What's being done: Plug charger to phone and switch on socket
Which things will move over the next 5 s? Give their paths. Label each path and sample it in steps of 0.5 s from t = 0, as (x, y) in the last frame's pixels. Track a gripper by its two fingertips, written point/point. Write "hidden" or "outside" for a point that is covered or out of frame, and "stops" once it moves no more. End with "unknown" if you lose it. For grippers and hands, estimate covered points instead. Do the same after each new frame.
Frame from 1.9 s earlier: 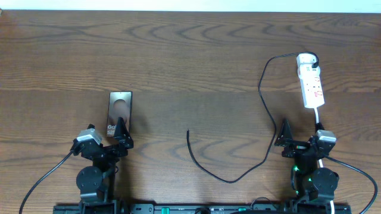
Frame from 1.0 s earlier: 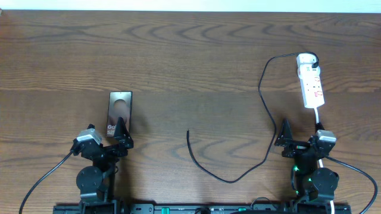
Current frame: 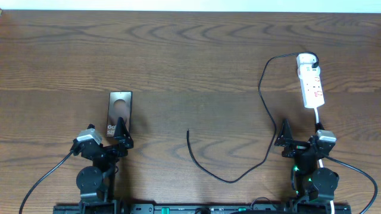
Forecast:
robot's left gripper: (95, 125)/(121, 119) (95, 125)/(121, 119) (89, 120)/(119, 115) (74, 74)/(110, 69) (97, 85)/(125, 80) (102, 92)/(130, 88) (107, 105)/(134, 103) (106, 110)/(132, 108) (105, 113)/(132, 110) stops

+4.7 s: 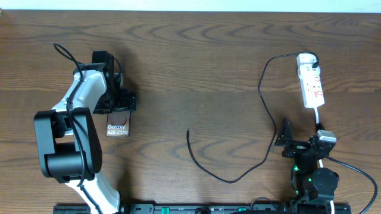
Galaxy smartphone: (119, 114) (119, 114) (119, 114) (119, 114) (119, 114) (119, 114) (119, 114) (119, 114) (119, 114) (119, 114) (122, 98)
robot's left gripper: (106, 111)/(132, 109) (108, 116)/(134, 115) (109, 116)/(134, 116) (109, 116)/(134, 116) (108, 116)/(134, 116) (108, 117)/(134, 117) (108, 117)/(134, 117) (108, 117)/(134, 117) (110, 117)/(131, 117) stops

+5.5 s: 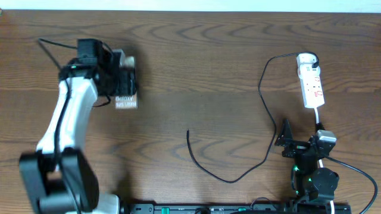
Galaxy smartphone: (126, 83) (123, 72) (123, 68) (124, 69) (122, 70) (118, 75) (110, 89) (116, 98) (129, 99) (136, 100) (143, 102)
robot's left gripper: (118, 86)/(136, 86) (127, 78)/(137, 64) (127, 79)/(120, 55) (129, 80)/(121, 55) (127, 79)/(119, 55) (121, 84)/(117, 60) (113, 99)/(110, 76) (118, 108)/(117, 85) (133, 110)/(133, 87) (140, 111)/(140, 88) (144, 112)/(145, 89)
robot's right gripper: (286, 119)/(317, 124) (286, 119)/(317, 124) (286, 119)/(317, 124) (286, 119)/(317, 124) (280, 118)/(312, 118) (267, 99)/(298, 85) (223, 77)/(224, 69) (163, 94)/(170, 90) (146, 102)/(155, 98) (147, 100)/(154, 97) (146, 101)/(152, 99)

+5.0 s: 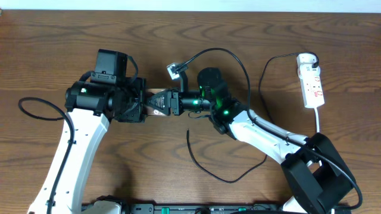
Galaxy smartphone: (143, 102) (144, 100) (144, 100) (168, 86) (198, 69) (204, 60) (175, 65) (174, 64) (170, 67) (169, 66) (167, 66)
robot's left gripper: (144, 112)/(145, 89) (145, 110)/(146, 88) (144, 110)/(146, 87) (144, 112)/(146, 83) (142, 92)/(151, 66) (153, 67)/(161, 48) (155, 64)/(157, 45) (153, 61)/(151, 45) (153, 60)/(151, 46) (152, 56)/(151, 52) (151, 55)/(151, 54)
robot's right gripper: (146, 101)/(152, 99) (147, 101)/(150, 100) (149, 100)/(149, 99) (150, 101)/(150, 101) (195, 72)/(195, 72) (216, 50)/(216, 50) (180, 65)/(180, 65) (180, 64)/(180, 64) (176, 67)/(176, 67) stops

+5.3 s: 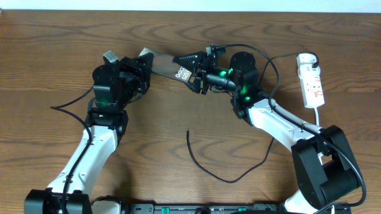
Galaxy smartphone: (166, 65) (136, 69) (101, 74) (97, 78) (97, 79) (98, 80) (98, 80) (98, 80) (98, 80) (98, 80) (99, 83)
robot's left gripper: (150, 55)/(150, 54) (123, 52)/(122, 52) (81, 61)/(81, 60) (82, 64)/(81, 64) (83, 65)/(83, 64) (83, 65)/(83, 64) (83, 65)/(83, 64) (83, 65)/(83, 64) (83, 65)/(83, 64) (83, 65)/(83, 64) (85, 67)/(85, 66)
robot's right gripper: (174, 60)/(176, 74) (181, 53)/(185, 70) (186, 69)/(202, 80) (176, 123)/(203, 120) (191, 135)/(209, 135) (198, 138)/(200, 137) (196, 139)/(202, 138) (197, 140)/(201, 140) (198, 141)/(201, 141) (196, 139)/(196, 139) (179, 136)/(179, 136)

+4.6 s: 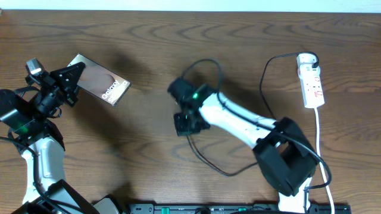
Galaxy smartphone: (98, 80) (101, 85) (107, 92) (107, 91) (110, 89) (110, 88) (110, 87) (113, 84) stops
black charger cable: (274, 140) (266, 138) (253, 130) (247, 130) (245, 129) (244, 128) (247, 126) stops
robot's left gripper: (83, 65)/(83, 65) (90, 70)/(90, 70) (98, 74)/(98, 73) (97, 72)/(97, 72) (100, 70)/(100, 69) (99, 69)/(99, 69) (98, 68)/(98, 68) (102, 66)/(101, 65) stops
robot's right gripper: (184, 132)/(184, 132) (177, 141)/(177, 141) (160, 127)/(160, 127) (155, 134)/(155, 134) (148, 131)/(148, 131) (147, 128)/(147, 128) (151, 120)/(151, 120) (150, 118)/(150, 118) stops

